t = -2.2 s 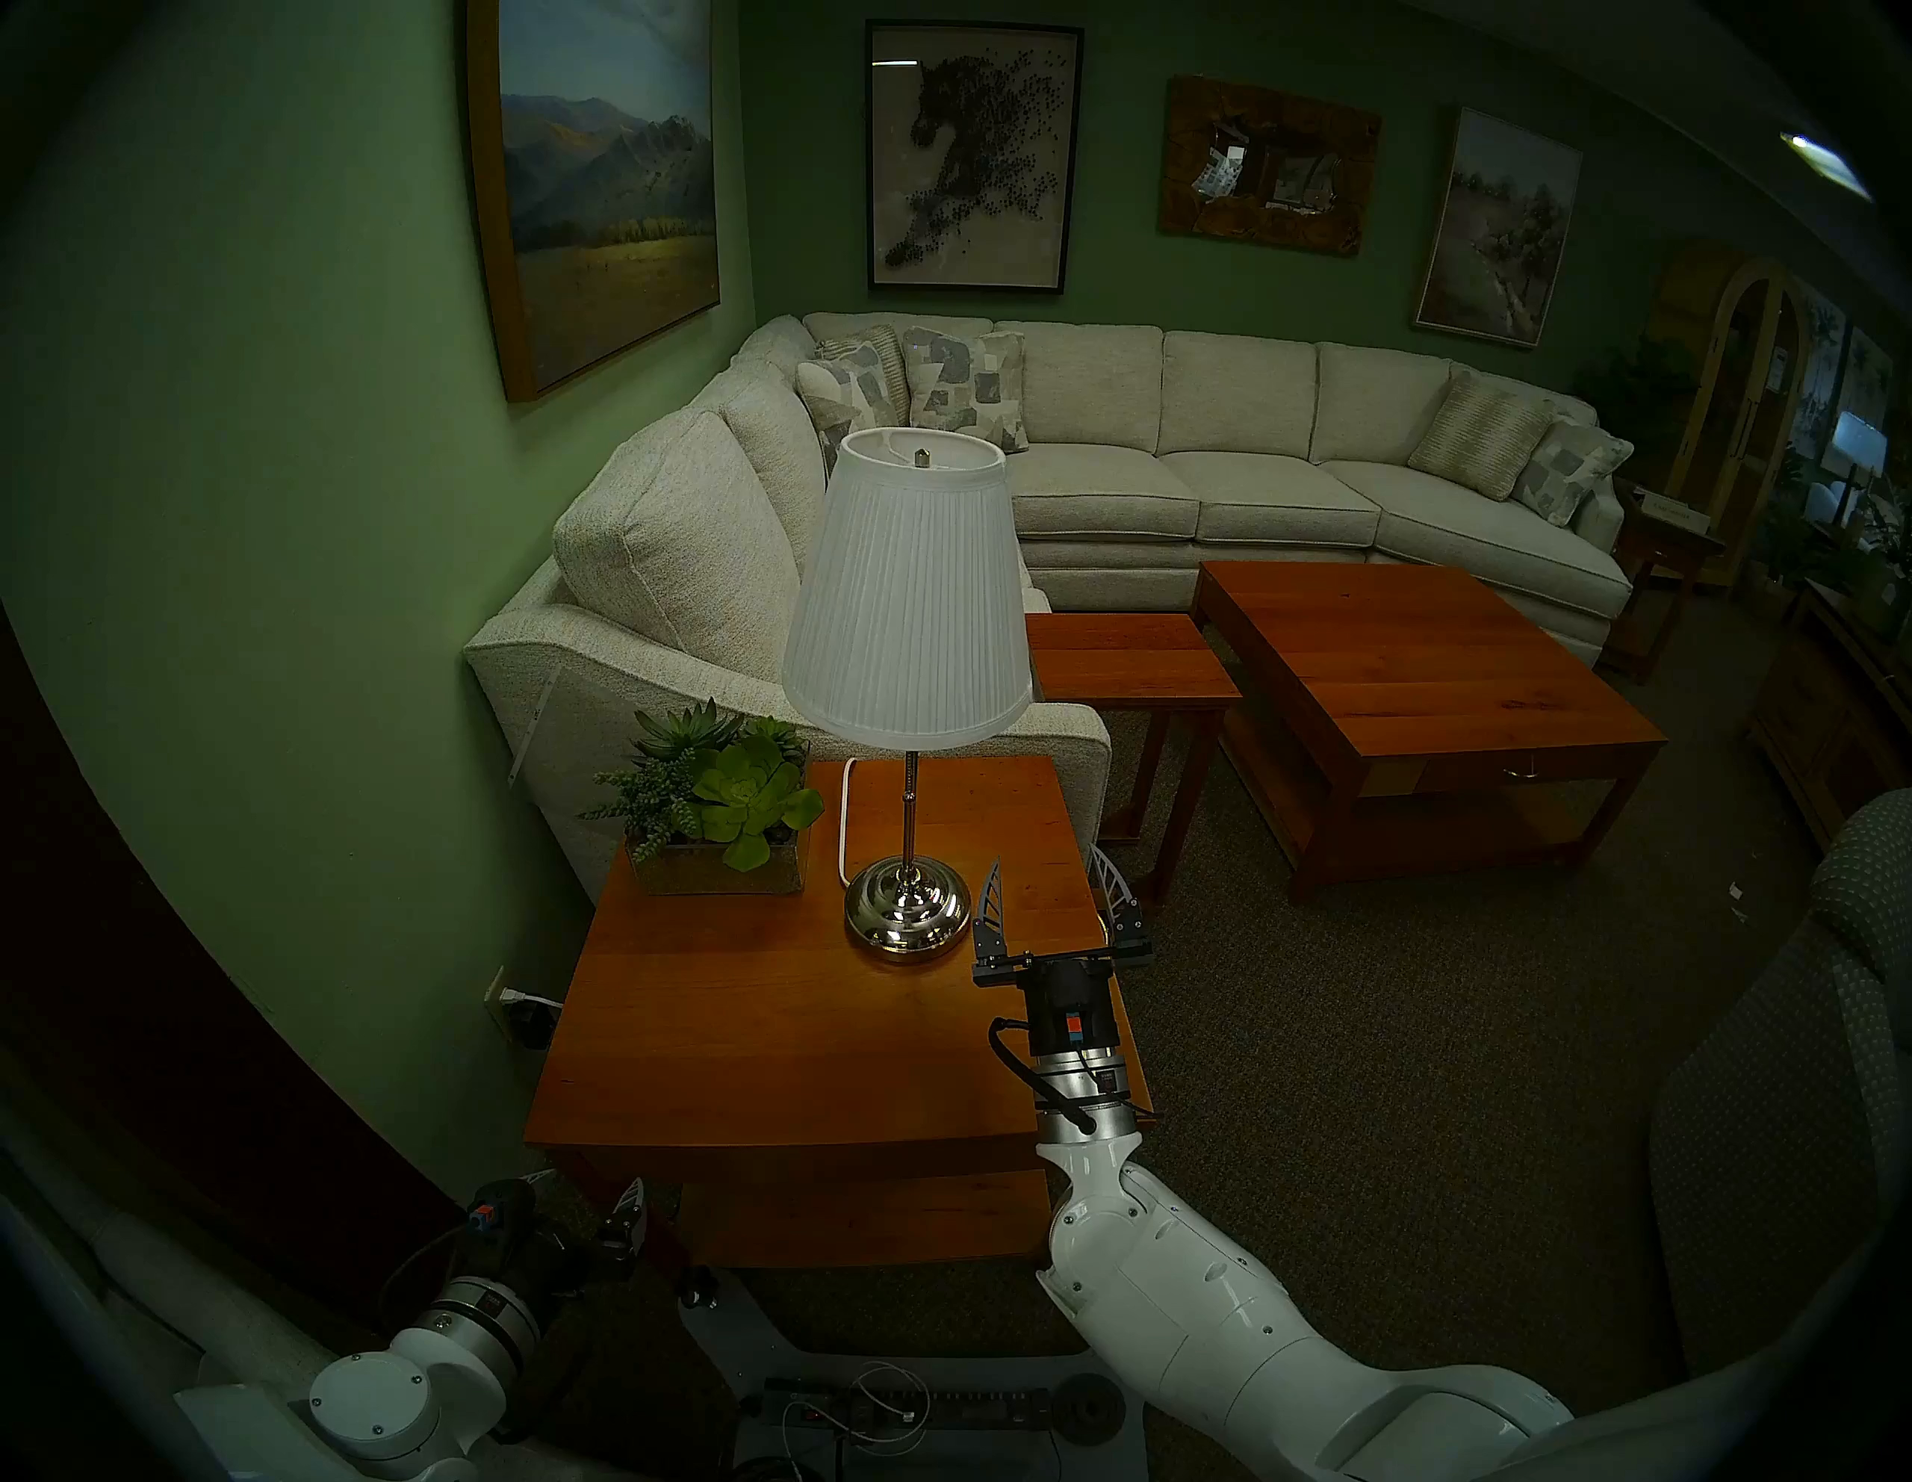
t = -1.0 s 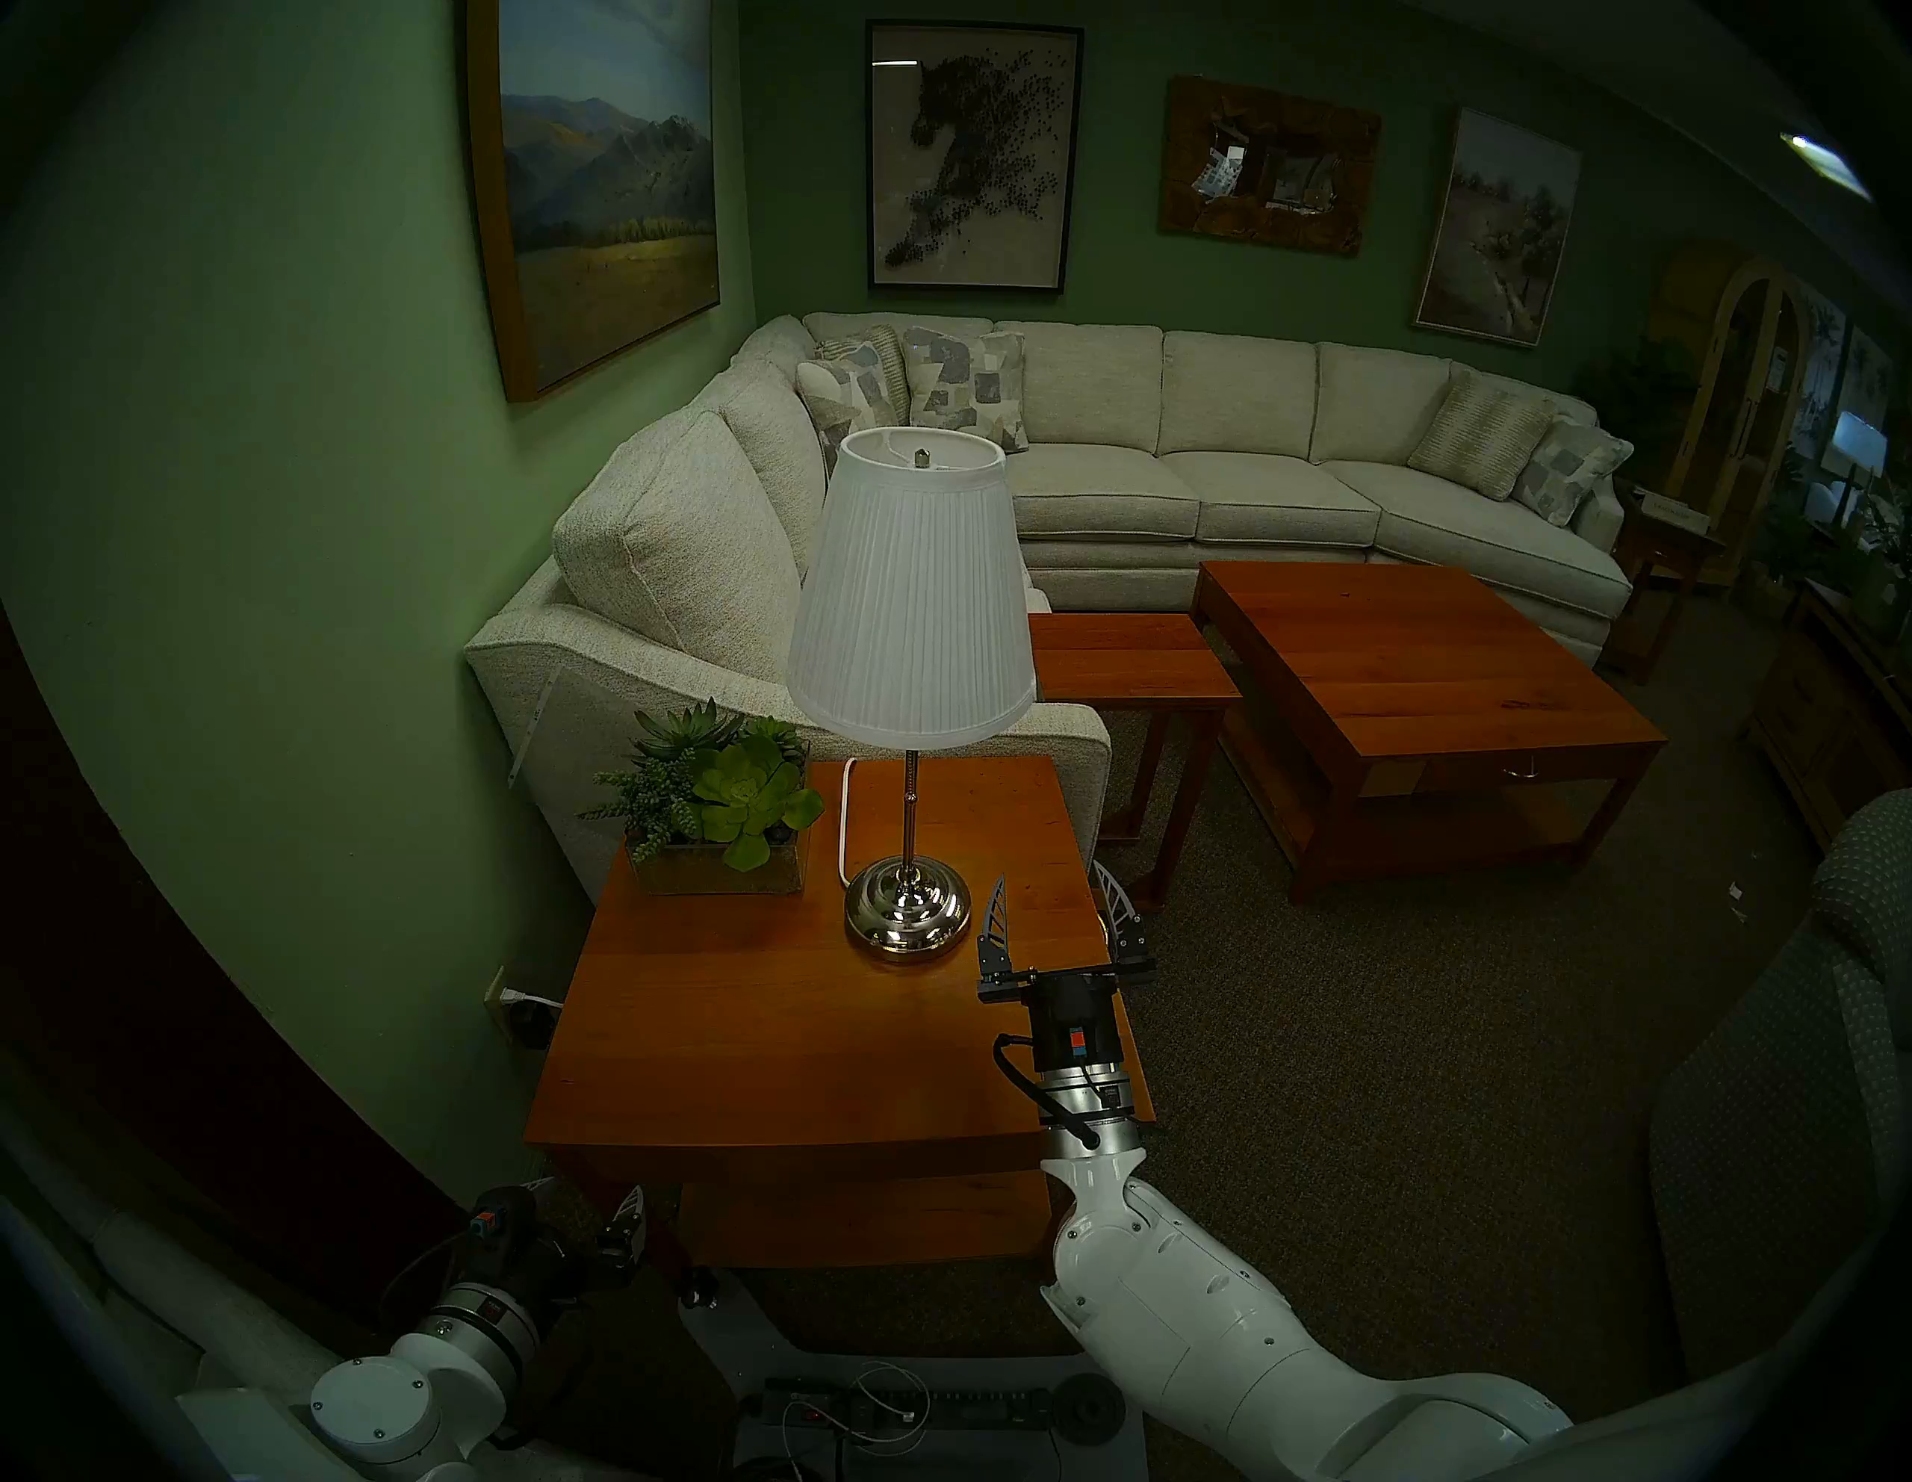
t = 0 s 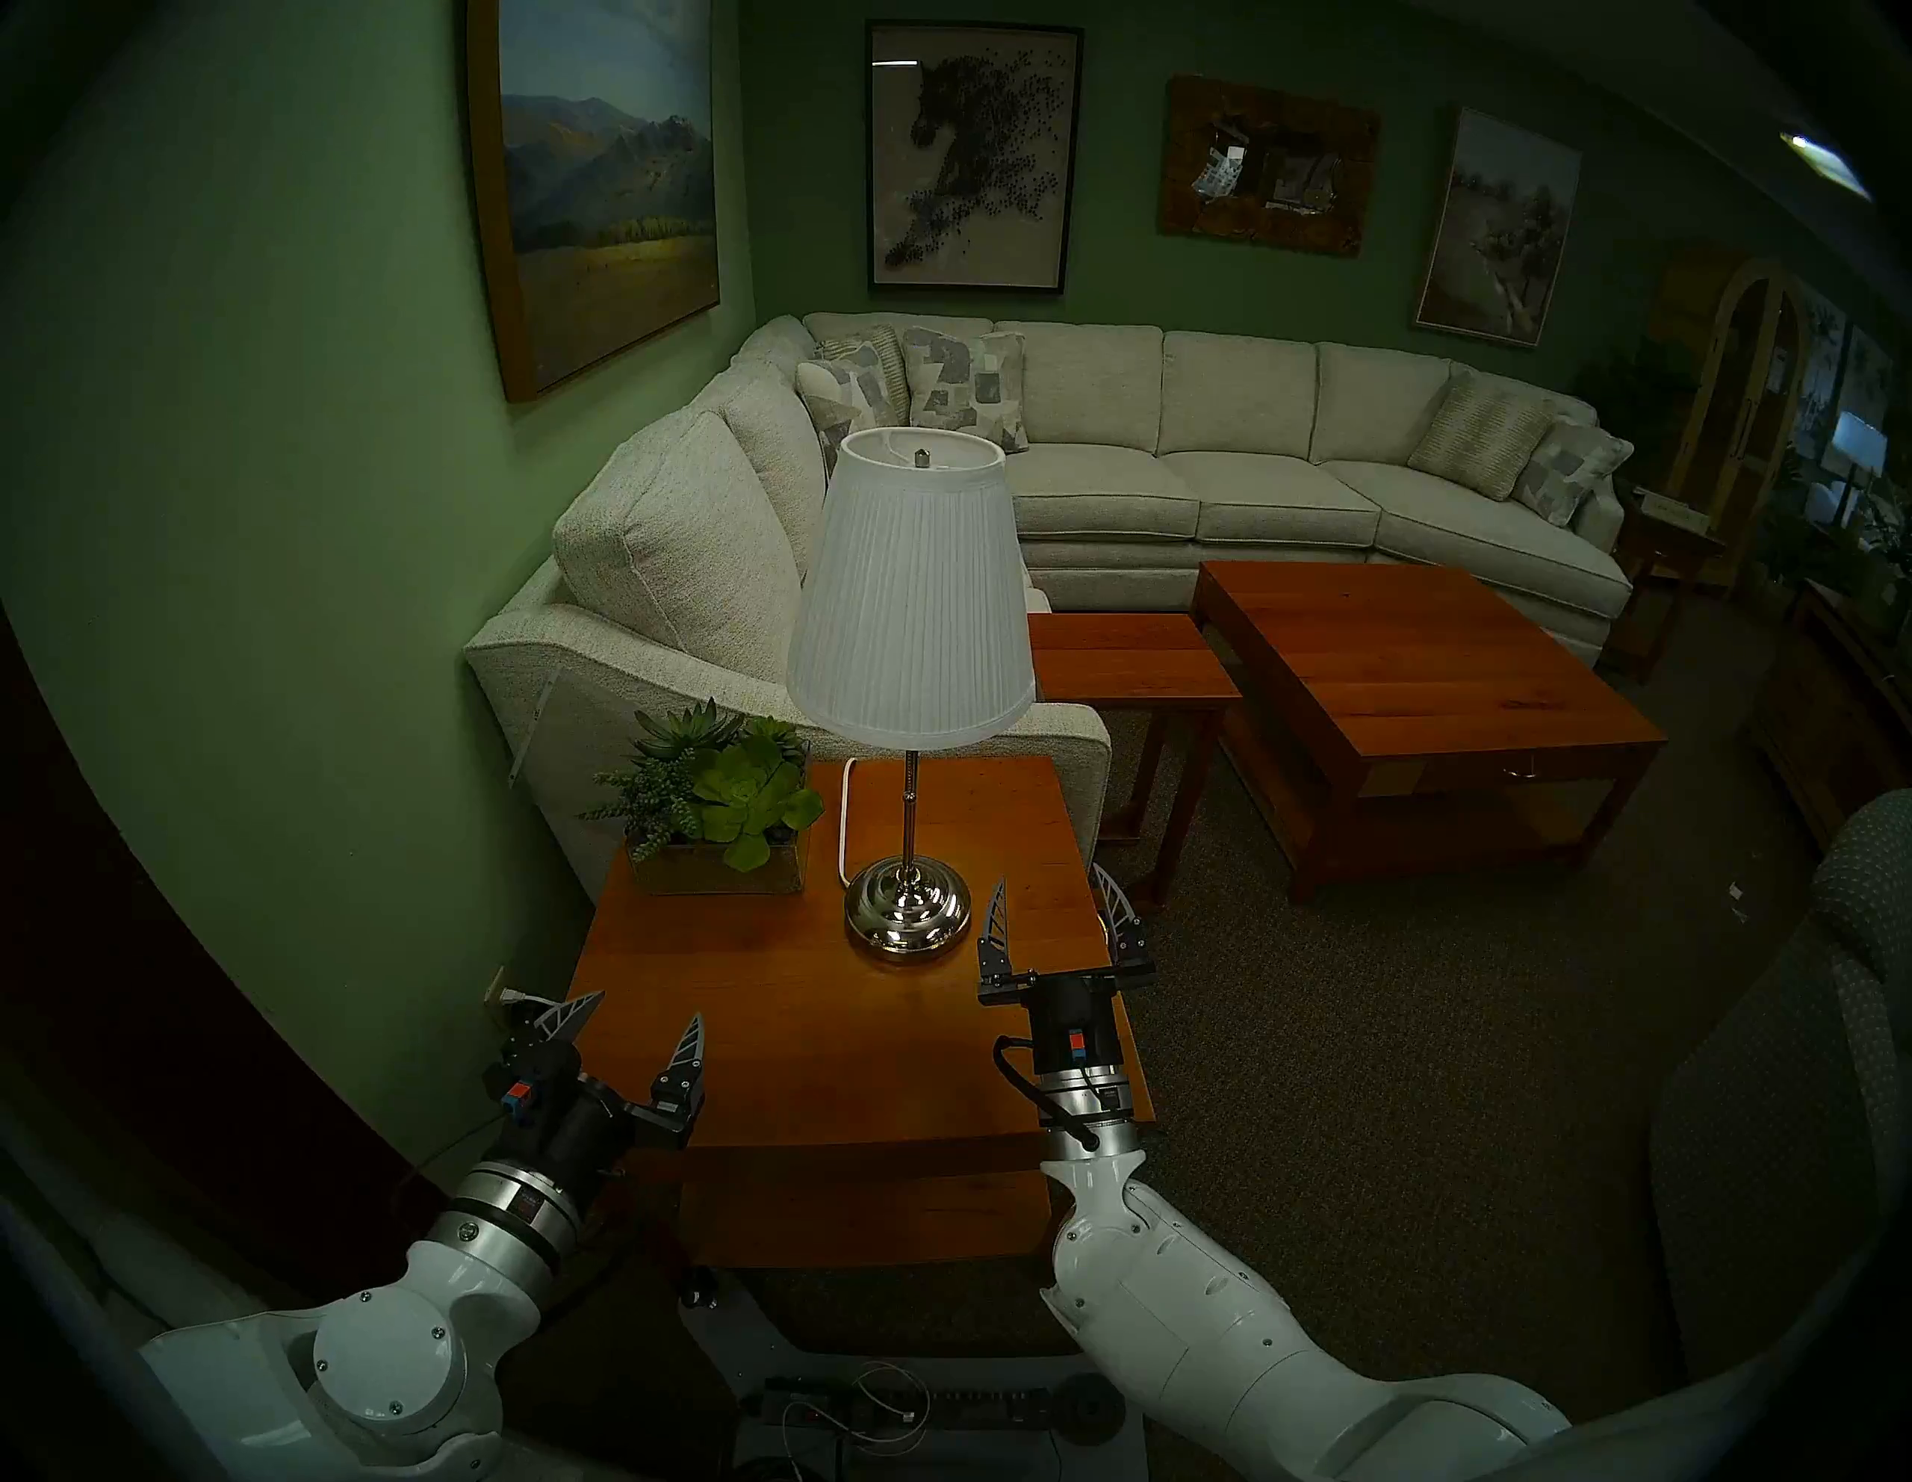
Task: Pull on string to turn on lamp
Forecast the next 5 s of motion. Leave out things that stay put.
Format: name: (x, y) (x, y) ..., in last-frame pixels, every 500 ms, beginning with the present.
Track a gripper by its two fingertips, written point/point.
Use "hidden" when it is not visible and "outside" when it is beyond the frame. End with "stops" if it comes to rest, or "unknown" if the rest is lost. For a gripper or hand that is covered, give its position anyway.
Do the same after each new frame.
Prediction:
robot's left gripper: (575, 1030)/(673, 1051) (637, 1024)/(738, 1046) (714, 986)/(811, 1011) (750, 959)/(843, 982) (742, 936)/(828, 955) (749, 902)/(832, 917) (812, 833)/(895, 843) (821, 795)/(901, 803) (846, 781)/(923, 791) (844, 742)/(920, 756) (850, 724)/(927, 741)

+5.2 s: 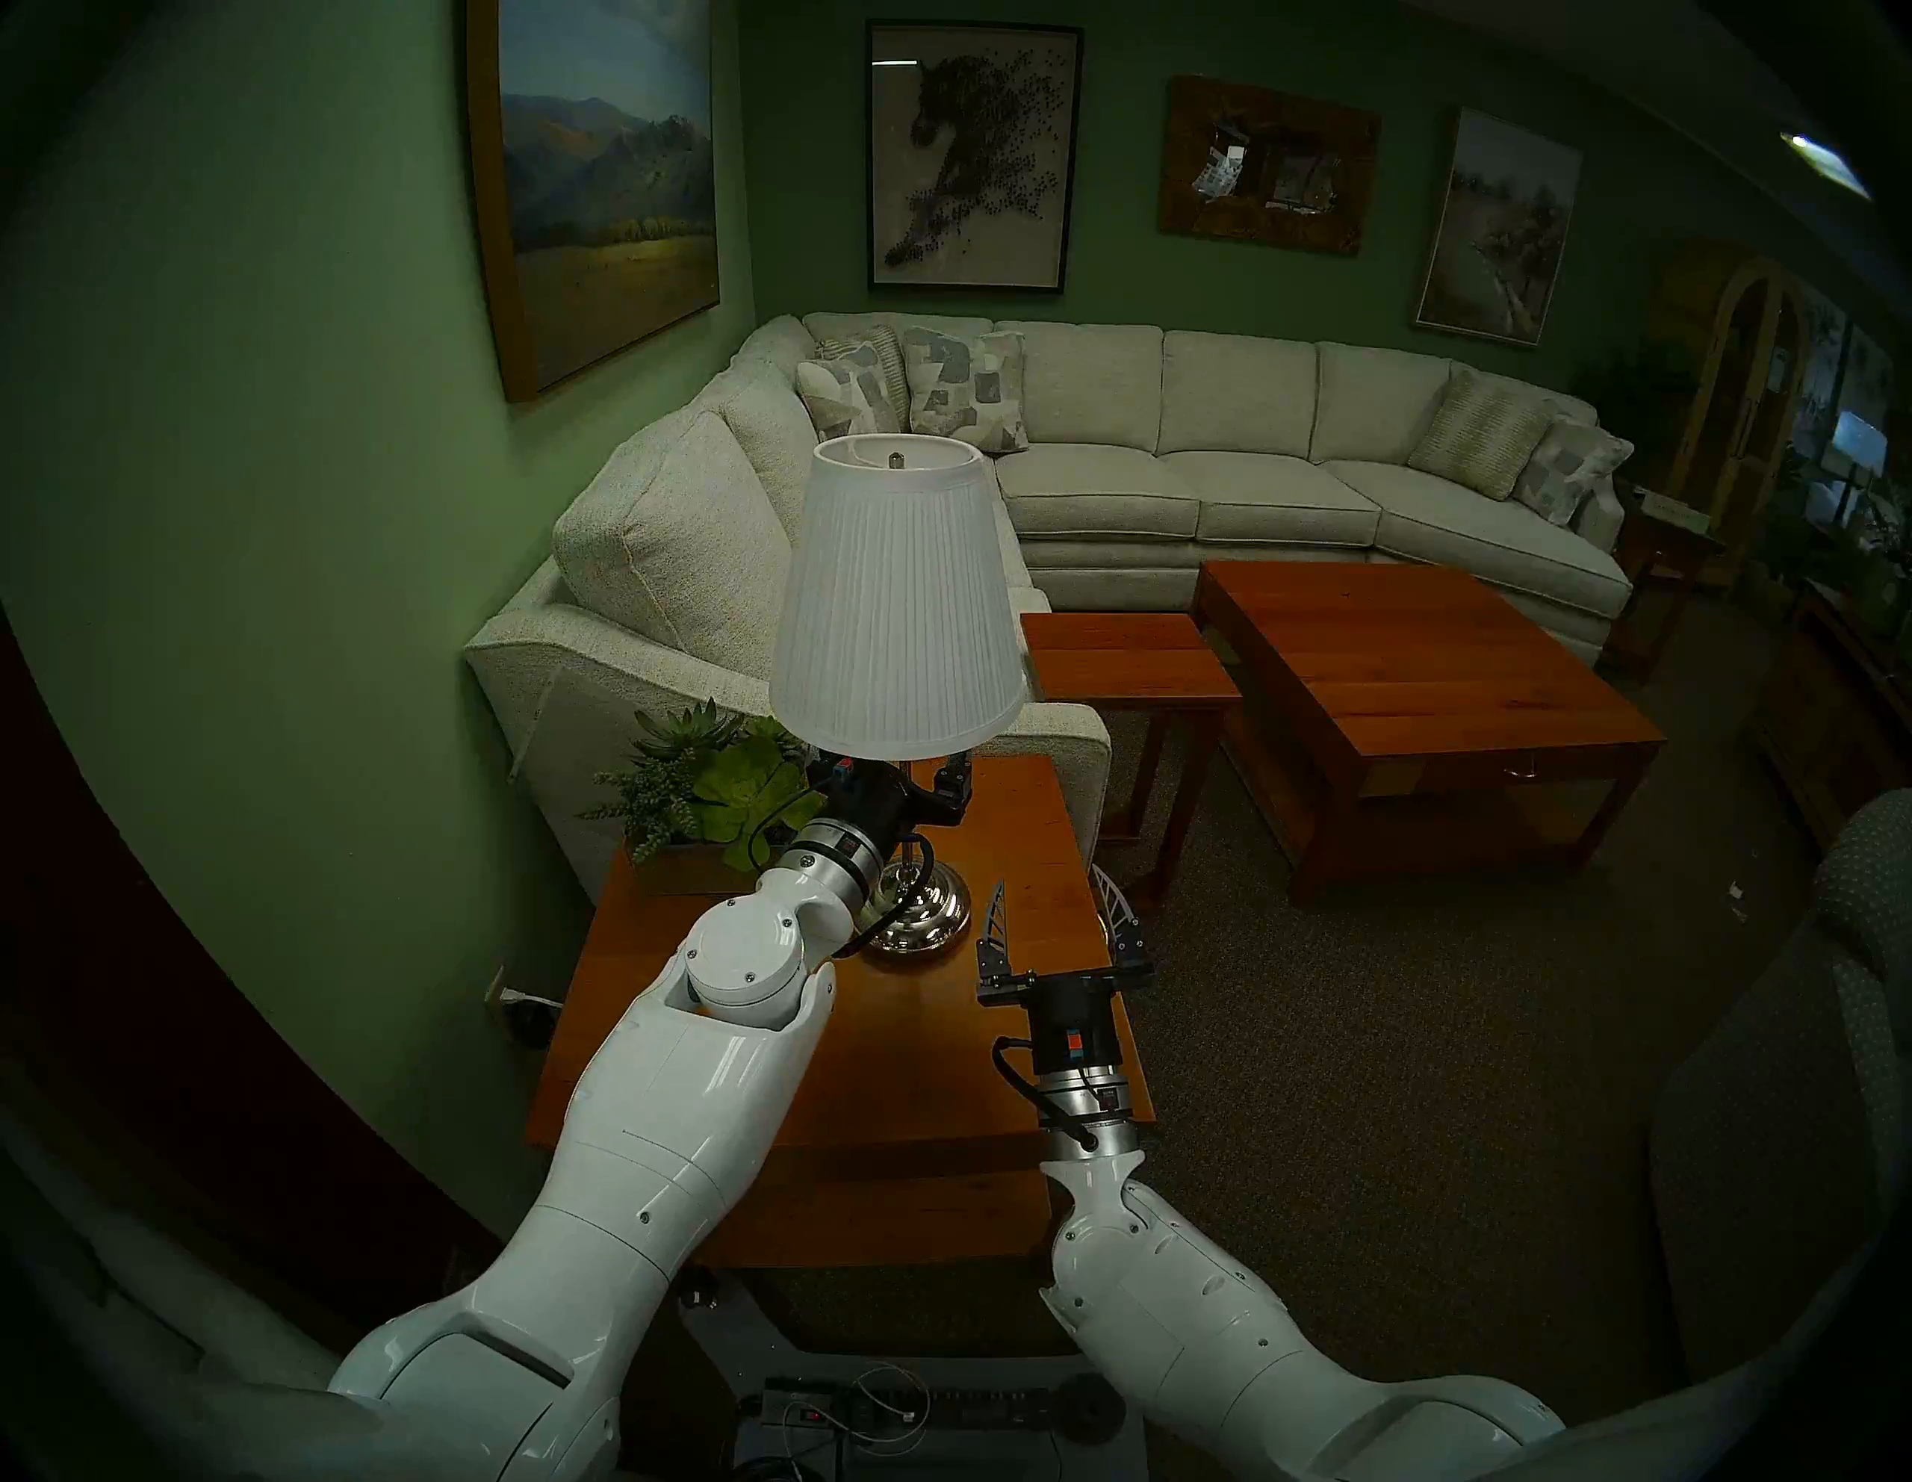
robot's left gripper: (872, 738)/(948, 755) (849, 751)/(924, 766) (846, 758)/(922, 774) (826, 798)/(902, 813) (836, 790)/(911, 806) (819, 788)/(894, 804) (835, 800)/(908, 816) (869, 798)/(890, 803) (873, 796)/(876, 796) (863, 826)/(866, 826) (869, 815)/(872, 816)

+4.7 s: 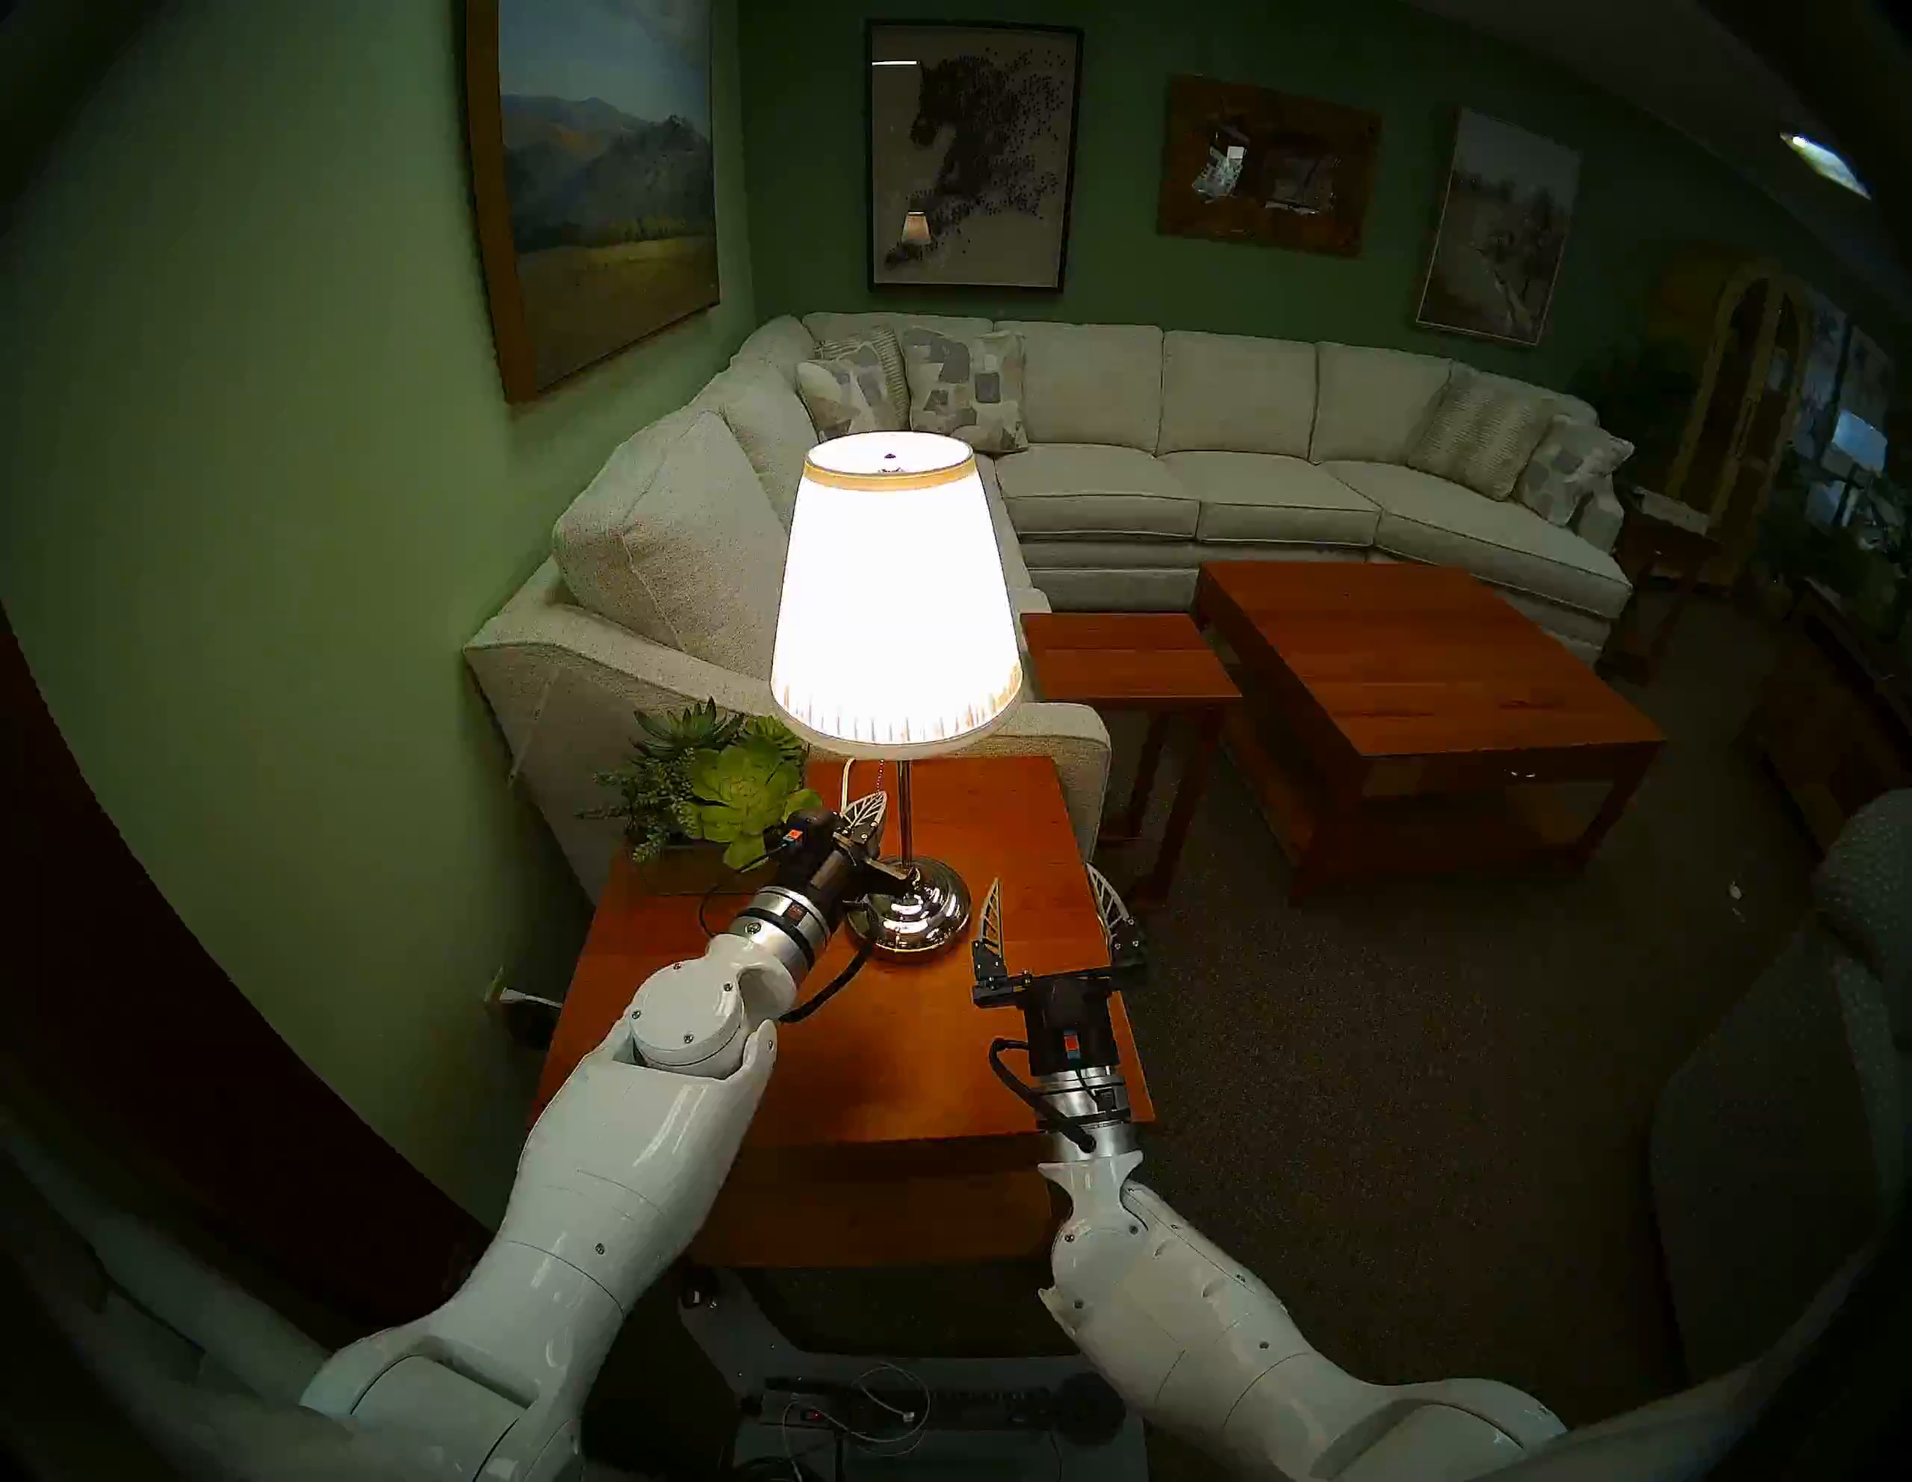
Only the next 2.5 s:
robot's left gripper: (863, 820)/(865, 821) (871, 819)/(873, 819) (850, 830)/(869, 836) (823, 860)/(885, 880) (768, 843)/(833, 861) (660, 849)/(738, 863)

